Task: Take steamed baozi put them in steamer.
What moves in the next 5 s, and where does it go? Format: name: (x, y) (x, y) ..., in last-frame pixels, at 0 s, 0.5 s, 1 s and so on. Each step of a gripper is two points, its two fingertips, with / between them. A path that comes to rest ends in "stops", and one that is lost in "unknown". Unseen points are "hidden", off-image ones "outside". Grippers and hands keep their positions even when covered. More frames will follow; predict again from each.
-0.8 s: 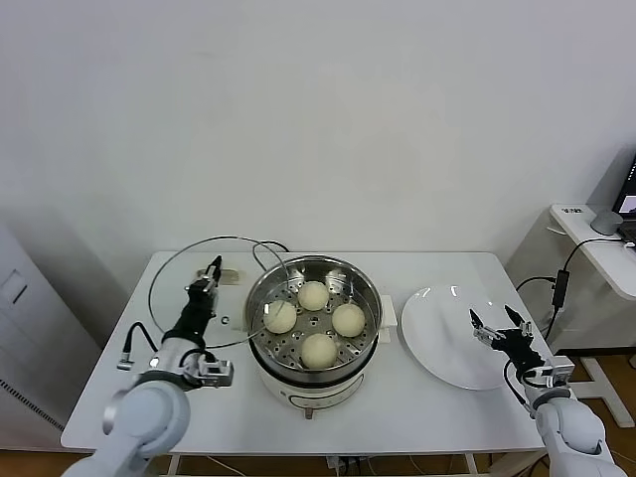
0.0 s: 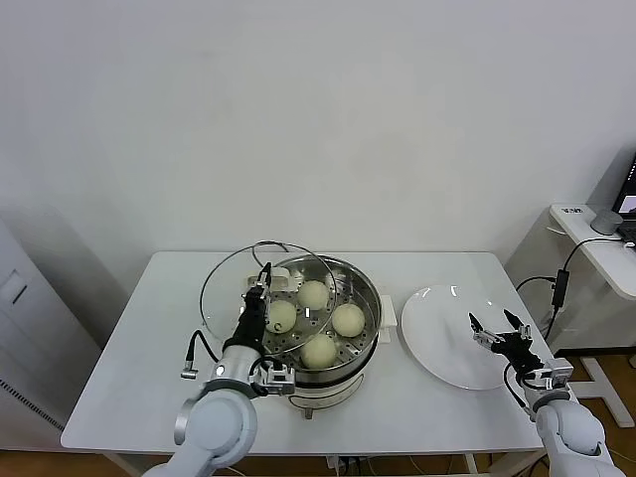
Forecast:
glass lid with white handle: (268, 298) (285, 302) (302, 305) (312, 309) stops
robot's left gripper: (266, 265)/(266, 266) (284, 268)/(284, 270) (300, 271)/(300, 273) (311, 275)/(311, 277) (314, 279)/(314, 281) (313, 280)/(313, 282) (308, 280)/(311, 292) (289, 257)/(315, 292) (202, 236)/(245, 252) (162, 284)/(200, 287) (157, 309)/(193, 310)

